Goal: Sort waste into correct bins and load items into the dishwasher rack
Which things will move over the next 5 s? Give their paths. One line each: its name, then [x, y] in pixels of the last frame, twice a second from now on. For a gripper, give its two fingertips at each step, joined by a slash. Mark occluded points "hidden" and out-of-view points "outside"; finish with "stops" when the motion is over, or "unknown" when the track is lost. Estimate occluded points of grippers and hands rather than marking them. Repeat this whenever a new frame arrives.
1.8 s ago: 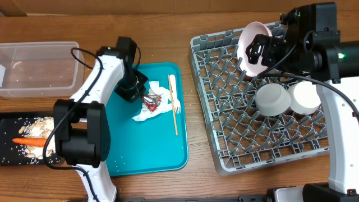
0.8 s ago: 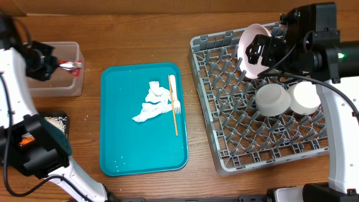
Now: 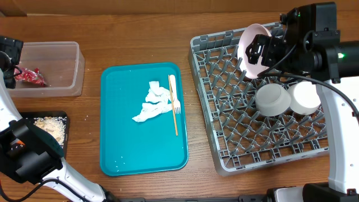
long crumpled white napkin: [153, 111] [153, 111] [153, 111] [153, 111] [153, 111] [153, 111] [153, 111] [151, 109] [150, 106] [148, 104] [146, 101]
robot's left gripper: [13, 77]/[18, 48] [58, 59]/[68, 35] [125, 61]/[151, 57] [140, 61]/[163, 73] [151, 63]/[162, 85] [151, 75]/[157, 96] [155, 81]/[160, 102] [155, 90]/[158, 111] [155, 88]/[159, 109] [153, 88]/[161, 108] [149, 97]/[150, 100]

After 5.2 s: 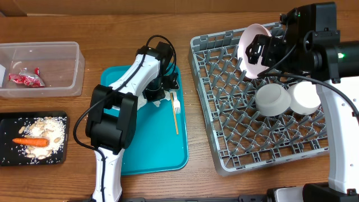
long crumpled white napkin: [145, 100] [142, 96] [126, 79] [81, 58] [55, 60] [67, 65] stops
small crumpled white napkin: [159, 95] [159, 90] [142, 65] [80, 30] [38, 37] [47, 66] [49, 80] stops
robot's left gripper: [149, 98]/[149, 98] [148, 92]/[148, 92] [135, 66]/[135, 66] [73, 43]/[74, 43] [40, 48]/[44, 44] [34, 54]/[52, 38] [39, 54]/[54, 40] [61, 48]/[80, 32] [62, 46]/[88, 35] [38, 50]/[66, 37] [37, 51]/[66, 37]
robot's right gripper: [247, 51]/[276, 60] [247, 51]/[276, 60] [247, 51]/[276, 60] [247, 51]/[276, 60] [247, 51]/[276, 60] [247, 51]/[276, 60] [247, 51]/[276, 60] [247, 51]/[276, 60] [247, 51]/[276, 60] [229, 48]/[256, 55] [167, 79]/[195, 77]

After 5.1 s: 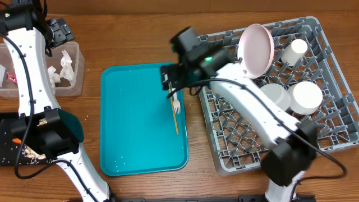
wooden chopstick: [173, 104] [173, 104] [173, 104] [169, 106] [166, 108] [163, 109] [164, 109] [163, 109] [162, 107] [162, 98] [202, 68]
robot's right gripper: [161, 83]/[188, 81] [151, 96]/[176, 93] [153, 102]/[176, 98] [152, 106]/[174, 102] [147, 112]/[167, 107] [153, 113]/[166, 109] [157, 113]/[166, 110] [161, 113]/[166, 111] [164, 115]/[164, 115] [164, 93]/[164, 93] [216, 61]/[217, 61]

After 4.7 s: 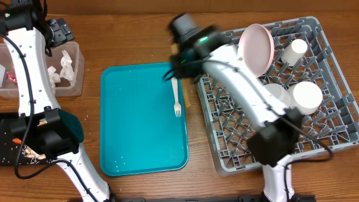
wooden chopstick: [180, 74] [216, 63] [210, 75] [205, 84] stops
white plastic fork: [176, 98] [176, 98] [176, 98] [176, 98] [176, 98] [176, 98] [176, 98] [176, 98] [172, 98] [168, 99] [167, 100]
robot's right gripper: [186, 71]/[186, 71] [216, 67]/[216, 67] [205, 71]/[218, 71] [188, 74]/[210, 73] [154, 84]/[176, 81] [163, 96]/[182, 94] [162, 97]/[182, 96] [160, 100]/[179, 98] [161, 103]/[175, 102] [160, 107]/[170, 106] [164, 108]/[170, 108]

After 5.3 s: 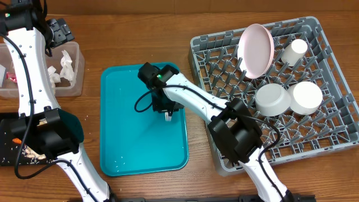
white plastic fork: [168, 102] [177, 80] [188, 65] [202, 60] [206, 65] [205, 73] [208, 75] stops
robot's right gripper: [166, 110]/[172, 109] [163, 95]/[169, 95] [206, 66]/[211, 66] [207, 68]/[212, 67] [209, 67]/[213, 66] [201, 71]/[221, 67] [206, 61]/[228, 62] [229, 57]/[262, 62] [220, 60]/[253, 66] [223, 53]/[257, 54] [247, 62]/[279, 64]

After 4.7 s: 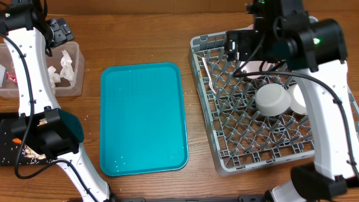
robot's left gripper: [37, 51]/[65, 37] [37, 51]/[65, 37] [37, 51]/[65, 37] [37, 51]/[65, 37] [37, 51]/[65, 37] [37, 51]/[65, 37] [37, 51]/[65, 37] [37, 51]/[65, 37] [66, 58]/[99, 48] [83, 88]/[117, 90] [92, 90]/[125, 92]
robot's right gripper: [228, 46]/[261, 47] [245, 84]/[275, 82] [252, 113]/[281, 109] [254, 114]/[284, 109] [258, 112]/[288, 109] [255, 115]/[284, 113] stops

